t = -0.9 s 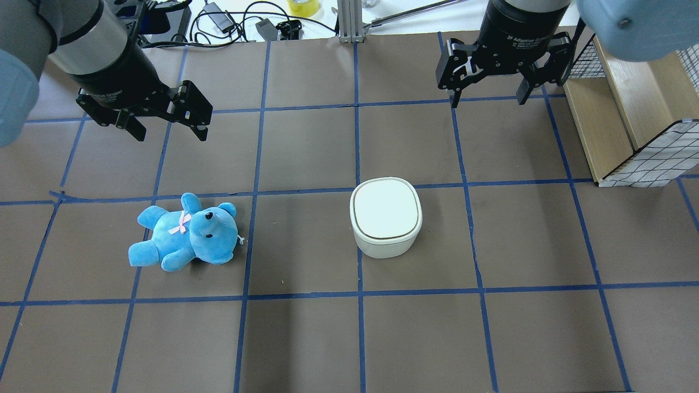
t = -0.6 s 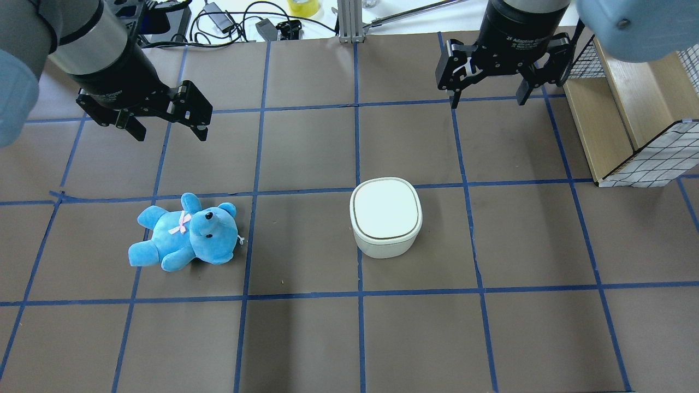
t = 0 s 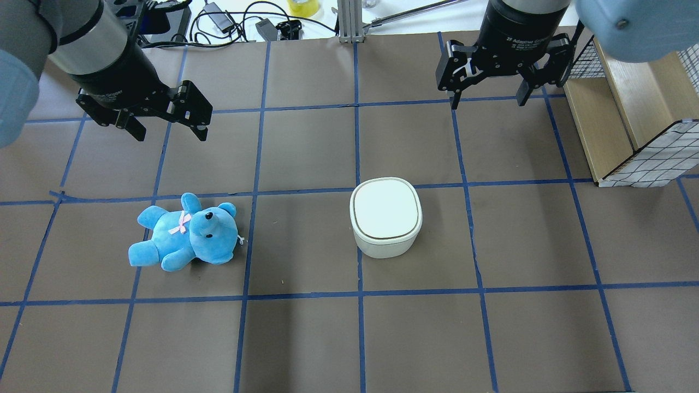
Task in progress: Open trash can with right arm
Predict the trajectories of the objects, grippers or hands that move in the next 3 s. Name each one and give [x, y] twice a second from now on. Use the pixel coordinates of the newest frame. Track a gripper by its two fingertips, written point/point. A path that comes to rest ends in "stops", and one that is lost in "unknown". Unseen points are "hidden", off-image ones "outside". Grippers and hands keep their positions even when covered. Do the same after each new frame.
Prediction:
right gripper: [454, 108]/[521, 105] [428, 162]/[460, 160] [408, 204]/[415, 204] [405, 213]/[410, 213] [402, 204]/[420, 203] [416, 144]/[475, 142] [458, 114]/[525, 111]

